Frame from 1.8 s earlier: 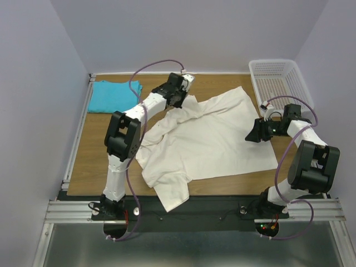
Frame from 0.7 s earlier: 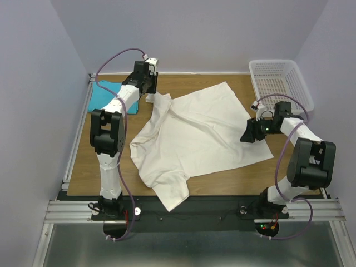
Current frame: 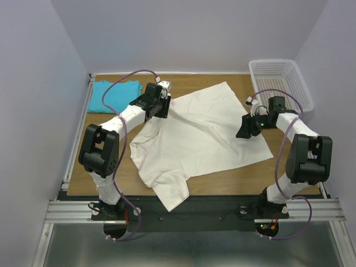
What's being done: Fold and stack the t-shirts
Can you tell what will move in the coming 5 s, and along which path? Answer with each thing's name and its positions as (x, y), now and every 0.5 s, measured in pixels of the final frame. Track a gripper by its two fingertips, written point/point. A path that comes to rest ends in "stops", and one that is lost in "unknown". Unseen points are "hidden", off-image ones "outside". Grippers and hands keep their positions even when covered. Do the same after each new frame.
robot's left gripper: (159, 111)/(167, 113) (160, 118)/(160, 118) (137, 108)/(138, 108) (144, 95)/(152, 97) (162, 96)/(170, 99) (161, 98)/(168, 101) (166, 102)/(172, 106) (167, 101)/(171, 104) (168, 103)/(168, 103) (165, 97)/(165, 97) (157, 85)/(157, 85)
robot's right gripper: (236, 136)/(241, 133) (234, 137)/(239, 134) (232, 141)/(236, 139) (232, 141)/(236, 138) (231, 140)/(236, 138) (231, 140)/(236, 138) (231, 140)/(236, 138) (231, 140)/(236, 138) (231, 140)/(236, 138) (231, 120)/(236, 117) (219, 90)/(228, 88)

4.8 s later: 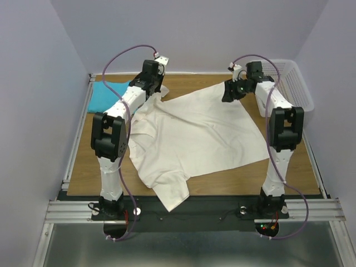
robot's left gripper: (157, 86)/(157, 86) (156, 85)/(156, 85) (156, 84)/(156, 84) (156, 84)/(156, 84) (155, 83)/(155, 83) (148, 72)/(148, 72) (143, 75)/(143, 75) (143, 91)/(143, 91) stops
robot's right gripper: (222, 100)/(229, 98) (222, 86)/(232, 85) (221, 84)/(229, 85) (221, 82)/(226, 83) (223, 83)/(223, 83) (226, 69)/(226, 69) (225, 75)/(225, 75) (224, 101)/(226, 101) (222, 104)/(229, 99) (219, 124)/(223, 119) (221, 124)/(224, 120)

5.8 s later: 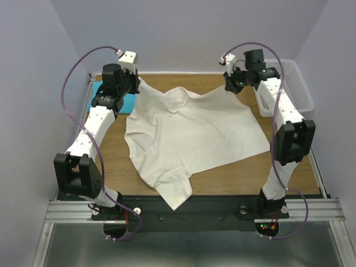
white t-shirt: (191, 136) (186, 109) (183, 79) (185, 82) (194, 128) (192, 146) (185, 148) (186, 144) stops
robot's left gripper: (139, 81)/(139, 81) (113, 52)/(113, 52) (85, 30)/(85, 30) outside (56, 33)/(56, 33) (138, 74)/(138, 74) (143, 72)/(143, 72) (142, 74)/(142, 74) (141, 75)/(141, 75) (139, 79)/(139, 79) (137, 79)/(137, 79)
robot's right gripper: (226, 89)/(226, 89) (261, 28)/(261, 28) (297, 4)/(297, 4) outside (323, 9)/(323, 9) (242, 95)/(242, 95) (236, 94)/(236, 94) (236, 83)/(236, 83) (237, 83)/(237, 83) (237, 89)/(237, 89) (239, 86)/(239, 86)

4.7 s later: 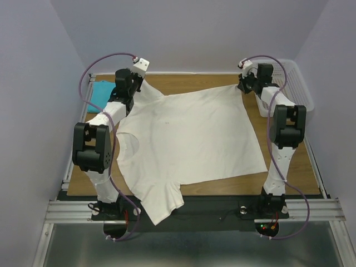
white t-shirt: (186, 142) (186, 143) (186, 143) (186, 144) (186, 145) (186, 146) (186, 147) (186, 148) stops
robot's left gripper: (137, 76)/(137, 76) (135, 80)/(135, 80) (133, 83)/(133, 83) (131, 85)/(131, 85) (131, 89)/(131, 89) (130, 94)/(130, 94) (130, 98)/(130, 98) (131, 102)/(131, 102) stops
robot's right gripper: (239, 86)/(239, 86) (239, 88)/(239, 88) (242, 89)/(242, 89) (243, 90)/(243, 90) (243, 90)/(243, 90) (242, 94)/(242, 94) (243, 93)/(243, 93) (243, 96)/(243, 96) (243, 99)/(243, 99) (244, 102)/(244, 102) (245, 105)/(245, 105)

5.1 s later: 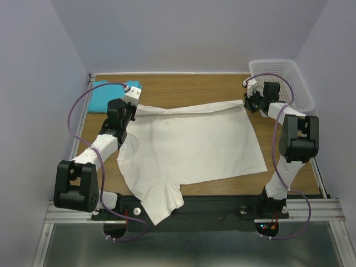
robot's left gripper: (131, 104)/(131, 104) (131, 105)/(131, 105) (132, 105)/(132, 105) (133, 105)/(133, 105) (134, 108)/(134, 108) (138, 109)/(138, 109) (143, 118)/(143, 118) (144, 119)/(144, 119) (147, 120)/(147, 120) (149, 122)/(149, 122) (150, 124)/(150, 124)
robot's right gripper: (245, 105)/(245, 105) (245, 106)/(245, 106) (244, 107)/(246, 105) (241, 109)/(247, 104) (237, 108)/(243, 104) (236, 108)/(242, 104) (235, 110)/(241, 106) stops

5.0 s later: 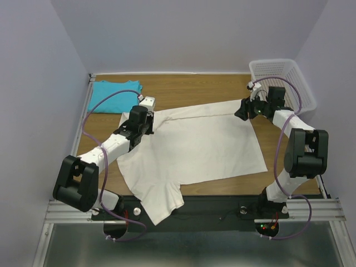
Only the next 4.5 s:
robot's left gripper: (151, 124)/(151, 124) (153, 125)/(153, 125) (153, 128)/(153, 128) (149, 138)/(160, 139) (138, 110)/(150, 109) (148, 114)/(157, 113) (148, 118)/(154, 118) (152, 118)/(153, 118) (162, 127)/(162, 127) (170, 131)/(170, 131)

